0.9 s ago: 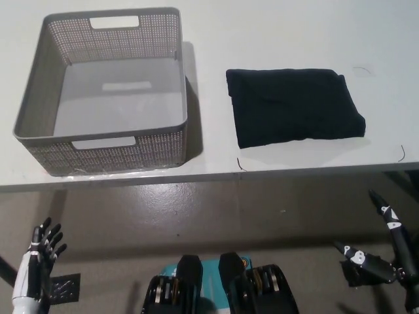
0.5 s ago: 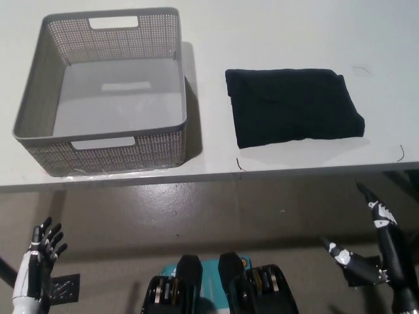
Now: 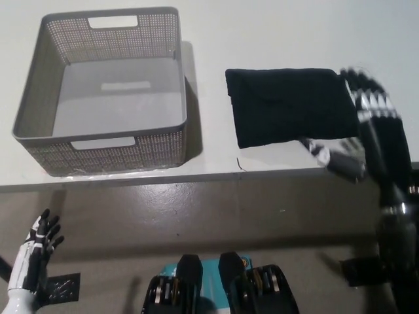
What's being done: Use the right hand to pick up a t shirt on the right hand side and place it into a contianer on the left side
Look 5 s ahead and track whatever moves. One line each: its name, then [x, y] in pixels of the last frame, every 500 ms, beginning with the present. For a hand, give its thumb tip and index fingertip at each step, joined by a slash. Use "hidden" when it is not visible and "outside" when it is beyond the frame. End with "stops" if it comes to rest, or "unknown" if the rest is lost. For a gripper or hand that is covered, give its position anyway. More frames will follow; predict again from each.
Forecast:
black folded t-shirt: [295, 106] [295, 106] [295, 106] [294, 105] [290, 99] [278, 65] [191, 20] [135, 26] [128, 68] [133, 84] [133, 84]
left robot hand: [43, 220]/[48, 210] [51, 220]/[54, 209] [52, 217]/[56, 207] [51, 218]/[56, 207] [63, 224]/[61, 211] [78, 232]/[70, 218] [92, 232]/[85, 218] [113, 232]/[108, 221] [126, 240]/[121, 222] [123, 250]/[120, 225] [123, 249]/[117, 236]
right robot hand: [299, 138]/[342, 71] [288, 126]/[318, 56] [287, 140]/[309, 75] [305, 127]/[316, 83] [303, 94]/[311, 75] [293, 44]/[304, 32] outside [134, 4]/[139, 0] [119, 26]/[140, 0] [135, 35]/[170, 0] [208, 66]/[240, 0]

